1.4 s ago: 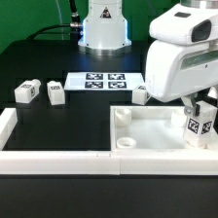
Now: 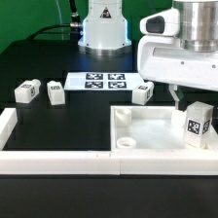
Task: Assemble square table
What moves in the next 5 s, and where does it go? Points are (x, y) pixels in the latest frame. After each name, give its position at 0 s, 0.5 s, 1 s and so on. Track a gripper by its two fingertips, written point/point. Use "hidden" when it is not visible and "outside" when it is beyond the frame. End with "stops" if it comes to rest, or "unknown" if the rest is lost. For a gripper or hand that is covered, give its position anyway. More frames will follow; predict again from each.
gripper: (189, 111)/(211, 115) (181, 112)/outside (183, 116)/outside (188, 119)/(215, 107) (192, 118)/(207, 109) (193, 116)/(205, 111) (191, 115)/(209, 114) (190, 113)/(209, 116) (182, 112)/outside (182, 117)/outside (190, 119)/outside

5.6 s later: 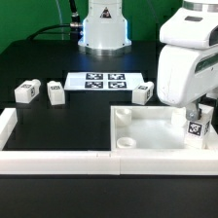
gripper: (194, 119)/(210, 108) (197, 117)/(206, 111) (194, 115)/(210, 112) (192, 113)/(211, 114) (191, 113)/(211, 115) (181, 114)/outside (185, 119)/(215, 110) (190, 122)/(208, 108) (192, 121)/(199, 109) (193, 118)/(198, 111) (190, 117)/(204, 113)

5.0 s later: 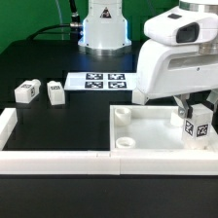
white tagged table leg: (197, 127) (198, 128) (198, 127) (197, 127) (197, 127) (197, 127) (197, 127) (193, 127) (188, 127) (186, 127) (186, 126)
white square tabletop: (159, 131) (159, 131) (159, 130) (159, 131) (159, 131) (159, 131) (159, 131) (156, 130) (152, 128) stops
gripper: (190, 117)/(204, 113) (191, 114)/(210, 114) (191, 112)/(210, 115) (183, 111)/outside (184, 115)/outside (190, 119)/(214, 108) (191, 121)/(205, 106) (192, 118)/(199, 110) (183, 116)/(193, 110) (183, 115)/(193, 108) (174, 99)/(193, 88)

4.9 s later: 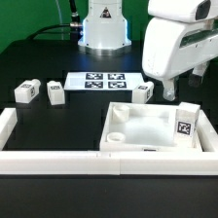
gripper: (175, 97)/(194, 87) (161, 99)/(181, 88) (136, 86)/(166, 80) (128, 79)/(160, 76) (118, 79)/(150, 77) (117, 77)/(148, 81) (121, 77)/(150, 84) (116, 76)/(146, 81) (116, 77)/(145, 81) (118, 78)/(146, 84) (126, 87)/(155, 90)

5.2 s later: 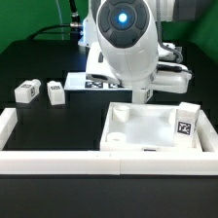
white tagged table leg: (143, 93) (143, 93) hidden hidden hidden hidden (143, 82) (148, 70) (152, 75) (140, 73) (128, 72)
gripper: (126, 86)/(155, 90) (123, 85)/(151, 89) (123, 89)/(151, 93) (128, 94)/(148, 97) (131, 95)/(144, 96) (131, 81)/(144, 82) (134, 85)/(147, 86) (140, 66)/(155, 67) (144, 66)/(159, 66) (145, 58)/(162, 57) (117, 58)/(135, 57)

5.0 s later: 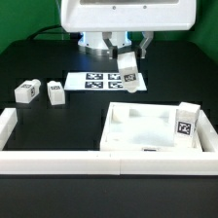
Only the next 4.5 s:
white tagged table leg: (128, 72) (128, 78) (128, 87) (123, 92) (115, 100) (117, 106) (118, 111) (119, 111) (117, 108) (118, 111)
gripper: (117, 58)/(135, 57) (117, 58)/(135, 57) (117, 66)/(135, 66) (107, 76)/(125, 77) (98, 76)/(117, 78) (102, 81)/(120, 83) (108, 90)/(125, 91) (109, 90)/(126, 91) (107, 84)/(124, 86) (108, 92)/(125, 93)

